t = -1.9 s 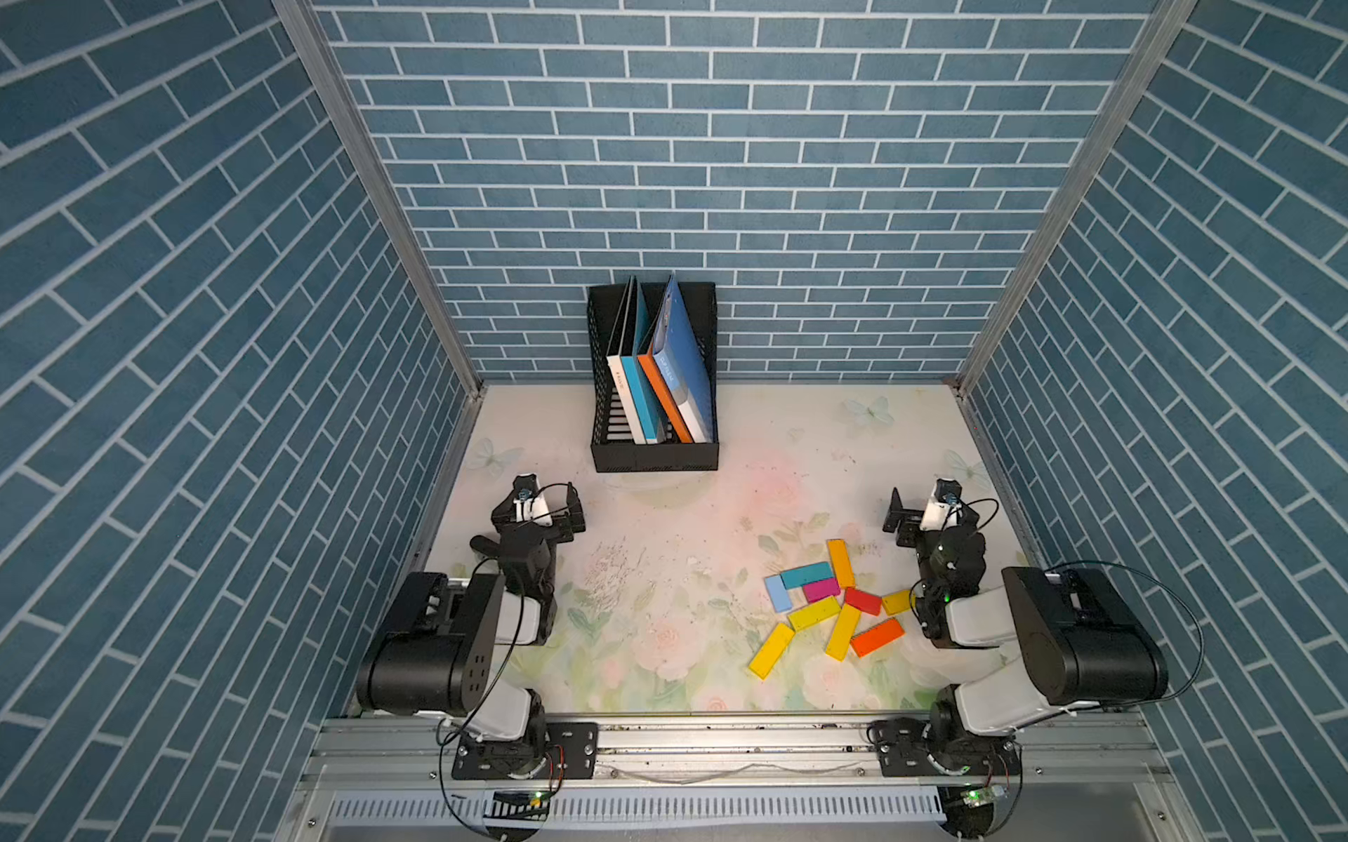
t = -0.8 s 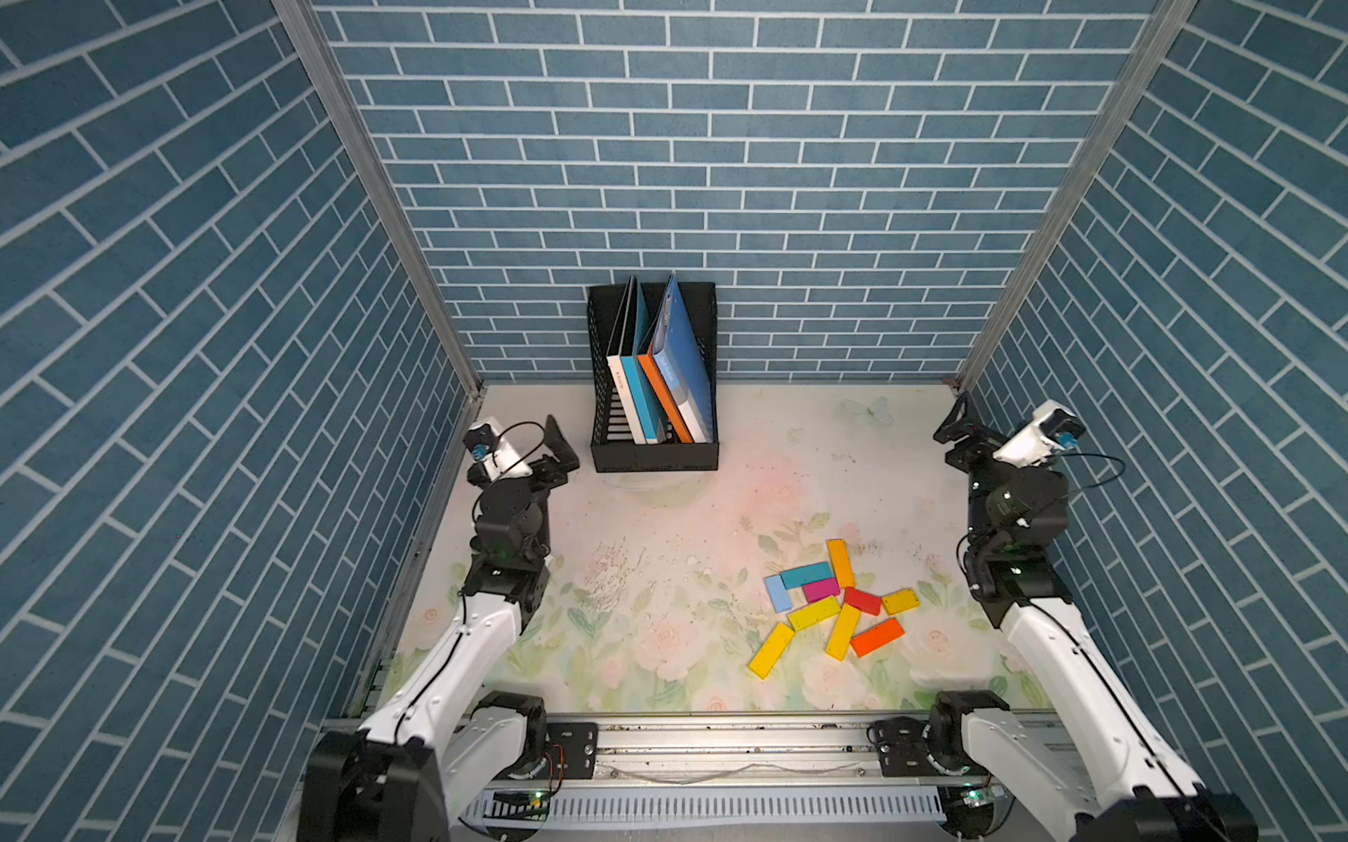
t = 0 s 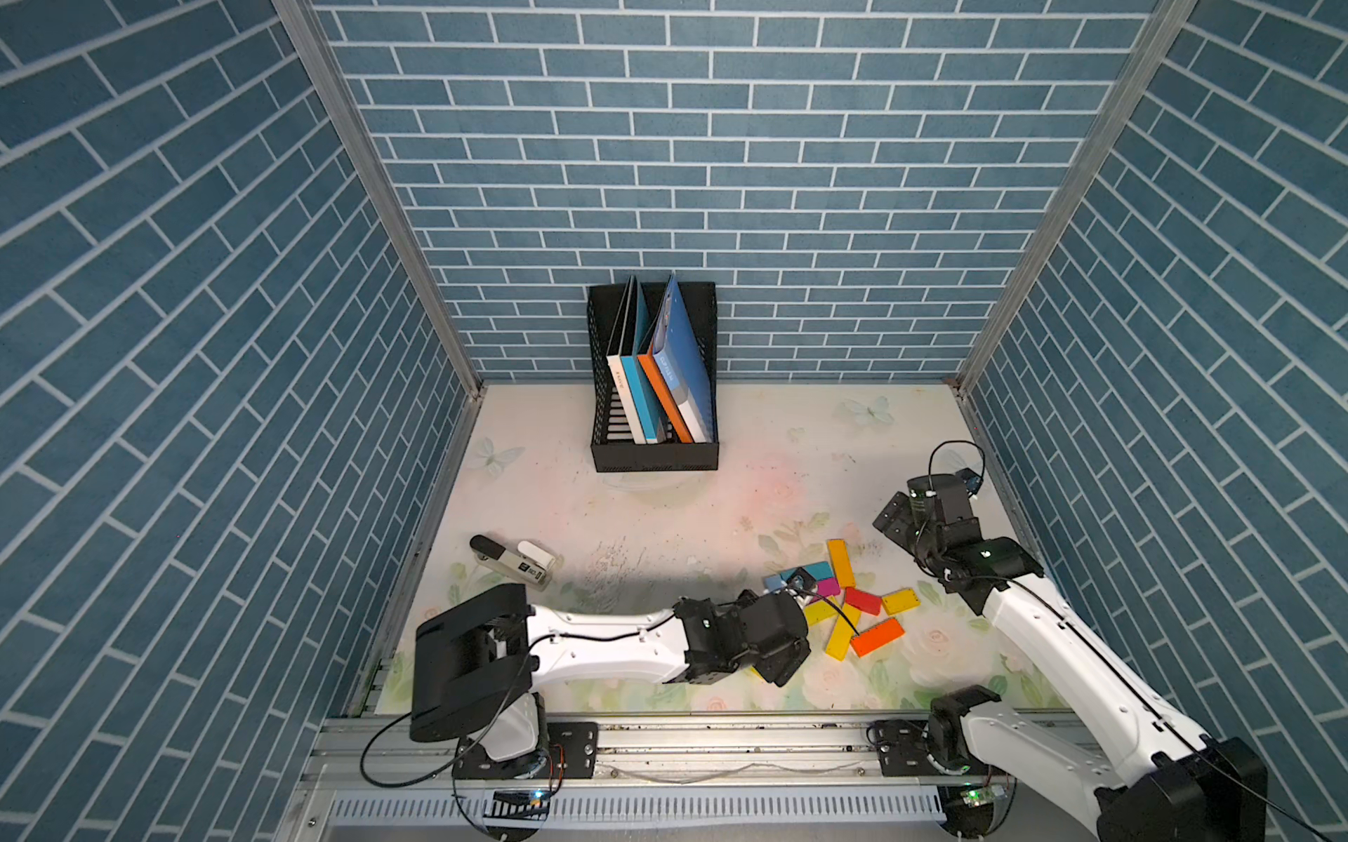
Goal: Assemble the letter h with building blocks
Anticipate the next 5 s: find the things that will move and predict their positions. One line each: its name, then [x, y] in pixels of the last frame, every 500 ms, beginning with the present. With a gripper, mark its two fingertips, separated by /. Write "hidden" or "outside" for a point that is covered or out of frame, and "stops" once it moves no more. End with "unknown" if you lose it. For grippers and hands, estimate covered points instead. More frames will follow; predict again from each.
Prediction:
long yellow block: [771, 648] hidden [685, 543] [677, 543] stops
light blue block: [777, 594] [777, 594] [777, 594] [777, 594] [777, 594] [777, 594] [777, 594] [754, 598] hidden [704, 600] hidden
robot's left gripper: [767, 612]/[802, 647] [773, 641]/[790, 660] [738, 597]/[753, 606] [669, 536]/[684, 536] [661, 536]/[690, 536] [639, 493]/[681, 489] [596, 479]/[634, 473] [592, 506]/[619, 500] stops
robot's right gripper: [887, 508]/[926, 536] [891, 513]/[929, 541] [895, 509]/[932, 534] [857, 515]/[892, 533] [847, 513]/[883, 531] [786, 550]/[824, 557] [763, 588]/[791, 590] [725, 594]/[738, 592] [701, 614]/[728, 605] [702, 601]/[751, 598] [689, 598]/[726, 599]

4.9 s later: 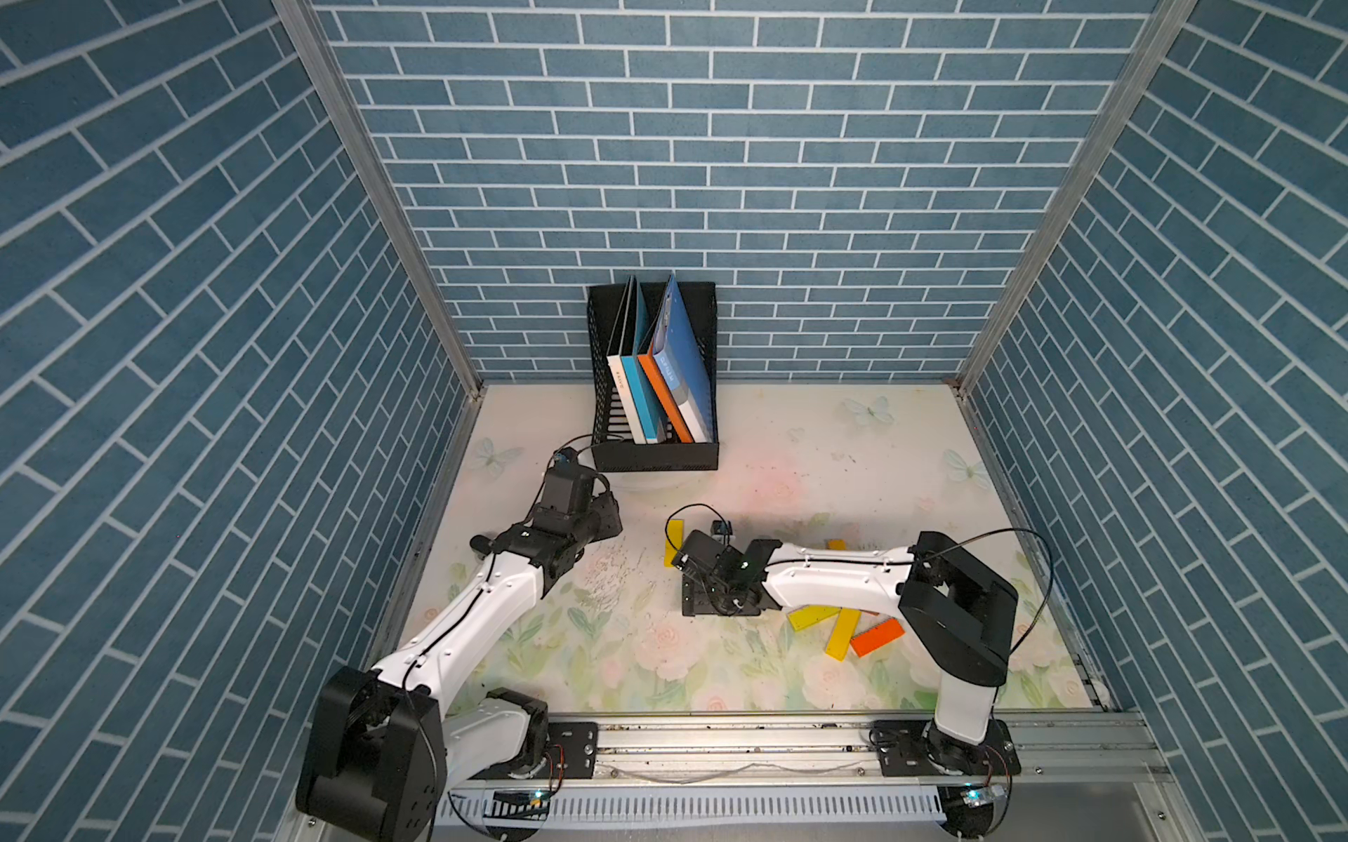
robot's left gripper: [590, 512]/[616, 505] [590, 512]/[617, 505] [595, 516]/[620, 510] [597, 517]/[622, 511] [598, 517]/[623, 511] [599, 518]/[624, 511] [599, 518]/[624, 511] [599, 518]/[624, 511] [601, 520]/[628, 513] [631, 553]/[652, 546] [640, 559]/[657, 553]
robot's right gripper: [688, 599]/[730, 599] [672, 589]/[701, 590] [663, 578]/[693, 581] [662, 569]/[691, 573] [664, 568]/[692, 572] [668, 567]/[697, 571] [669, 567]/[698, 571] [668, 566]/[697, 570] [655, 565]/[696, 569] [685, 567]/[731, 572] [724, 569]/[756, 575]

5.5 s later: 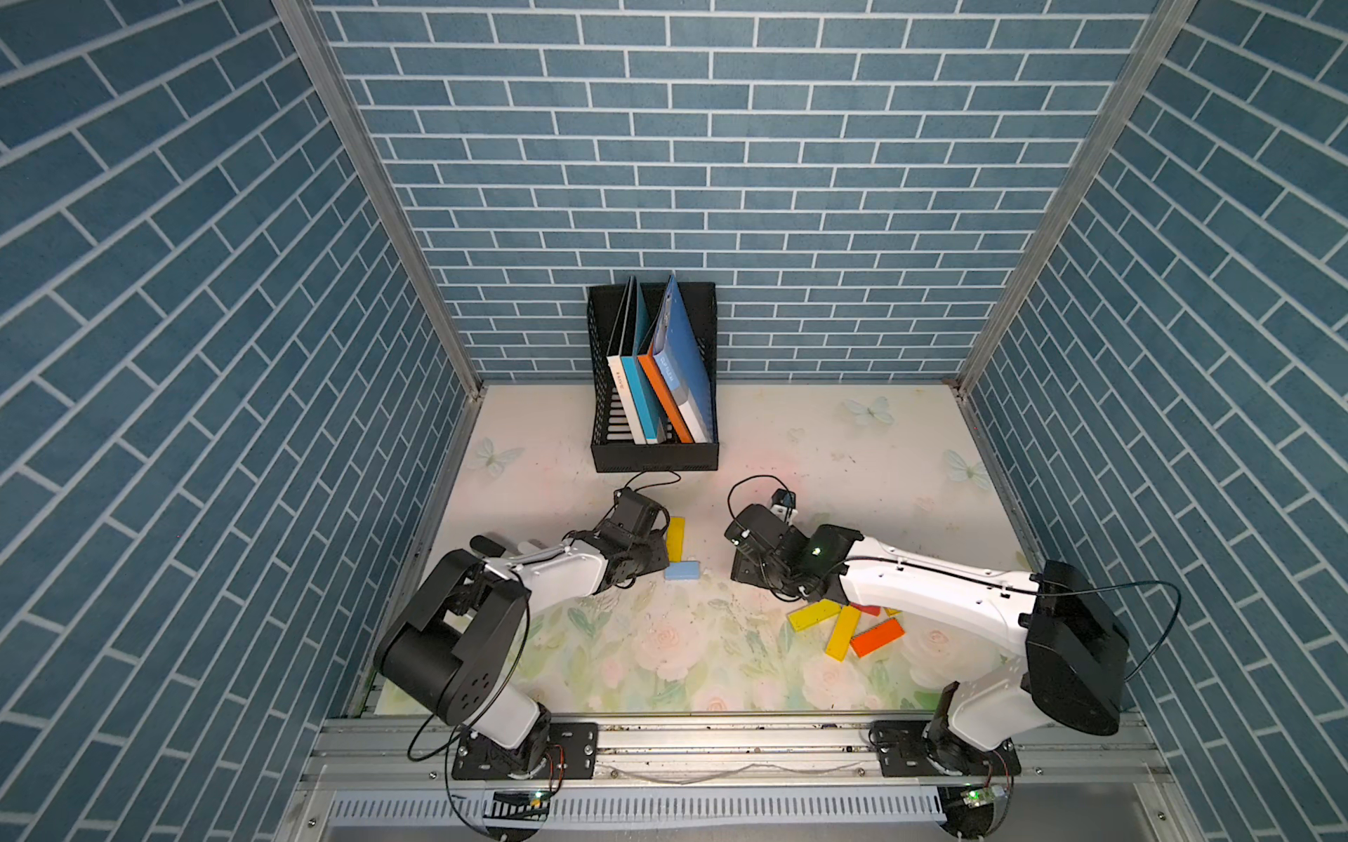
robot's left gripper: [646, 556]/[662, 552] [649, 556]/[664, 552] [635, 548]/[653, 544] [647, 582]/[664, 580] [651, 534]/[672, 532] [643, 533]/[665, 531] [639, 549]/[659, 546] [646, 592]/[672, 591] [641, 582]/[666, 582] [635, 584]/[663, 583] [620, 549]/[650, 544]
robot's right gripper: [737, 559]/[769, 566] [738, 558]/[769, 566] [749, 557]/[781, 566] [813, 577]/[851, 588] [845, 603]/[885, 617] [851, 593]/[881, 605] [808, 558]/[840, 564] [731, 570]/[761, 572] [728, 570]/[758, 571] [724, 570]/[754, 571] [701, 563]/[730, 563]

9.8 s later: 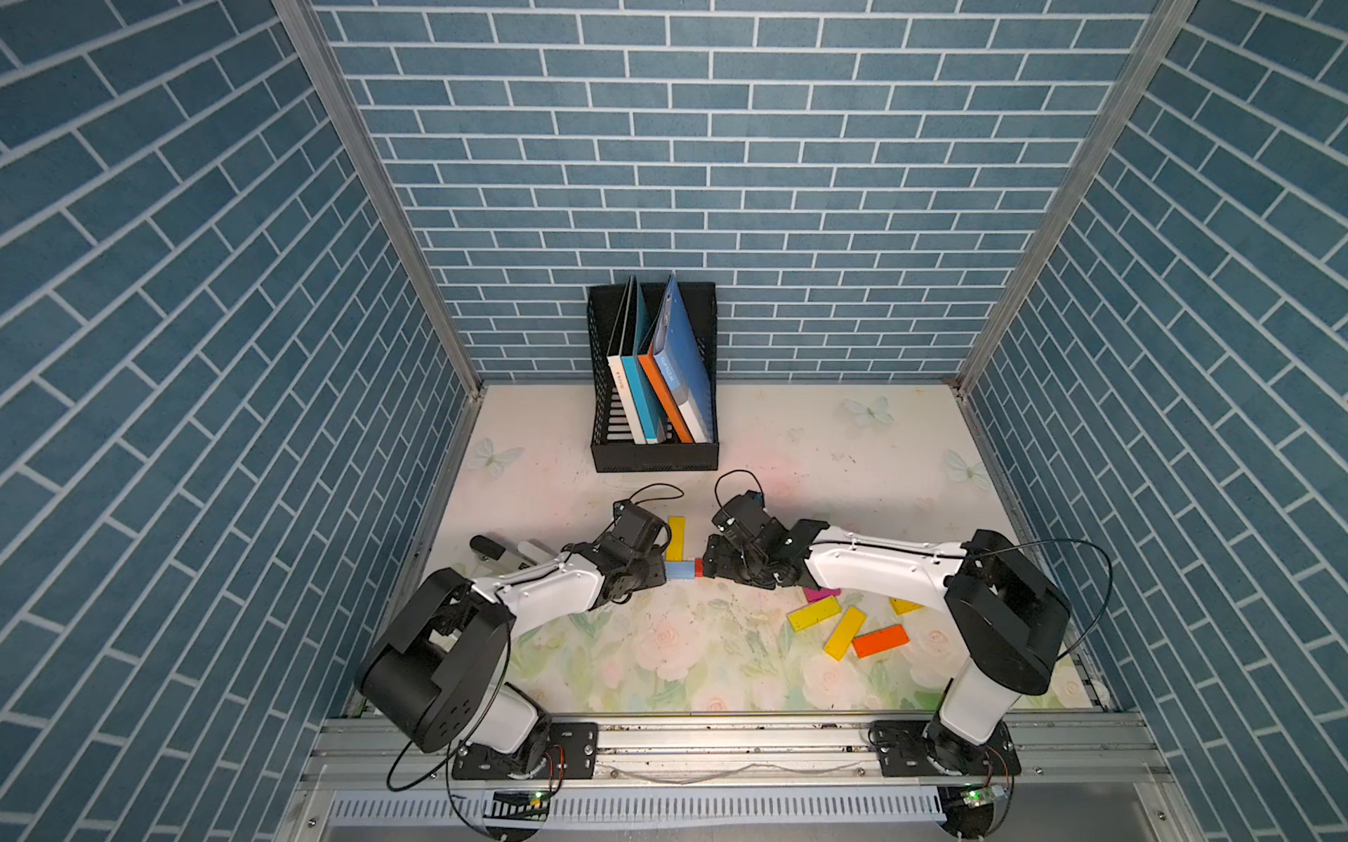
robot's left gripper: [640, 571]/[660, 567] [643, 569]/[662, 565] [630, 572]/[656, 567] [613, 507]/[643, 500] [611, 512]/[641, 506] [606, 531]/[636, 525] [581, 546]/[609, 534] [624, 573]/[659, 568] [673, 614]/[704, 619] [672, 615]/[688, 617] [650, 604]/[681, 606]
robot's right gripper: [703, 561]/[740, 569] [704, 561]/[742, 569] [720, 558]/[759, 566] [813, 581]/[855, 591] [836, 565]/[864, 569] [833, 544]/[847, 545] [687, 609]/[702, 608] [688, 577]/[727, 579] [775, 561]/[811, 572] stops

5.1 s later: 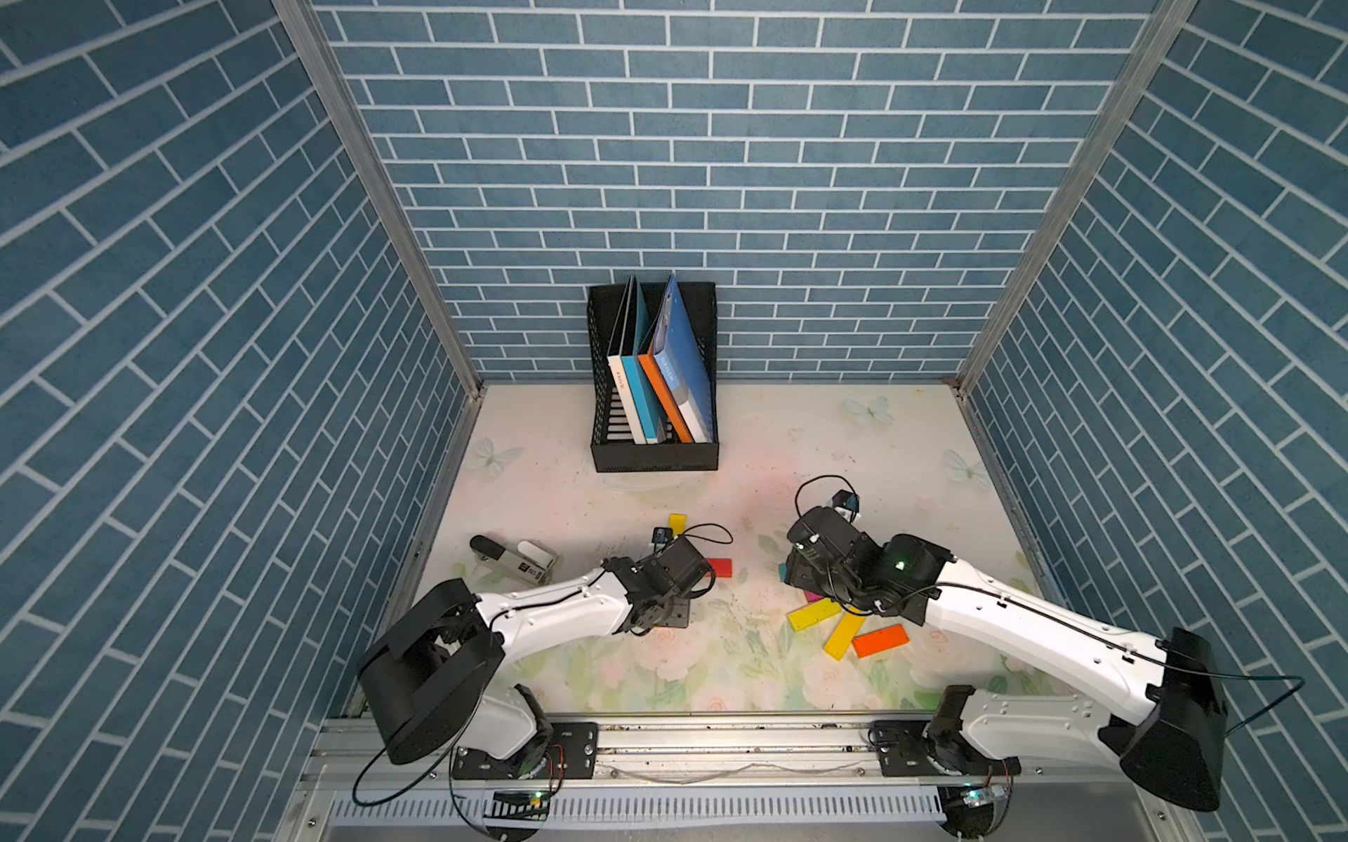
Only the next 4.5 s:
robot's left gripper: [650, 603]/[680, 605] [648, 591]/[680, 596] [652, 596]/[678, 601] [659, 598]/[678, 602] [658, 597]/[682, 600] [661, 597]/[679, 599] [661, 596]/[682, 597] [655, 556]/[687, 554] [626, 525]/[659, 520] [618, 532]/[650, 530]
robot's right gripper: [789, 560]/[822, 571] [790, 560]/[823, 571] [791, 560]/[825, 570] [793, 558]/[826, 569] [795, 559]/[829, 570] [795, 559]/[829, 570] [795, 560]/[828, 571] [795, 565]/[830, 577] [802, 601]/[837, 620] [799, 609]/[822, 622]

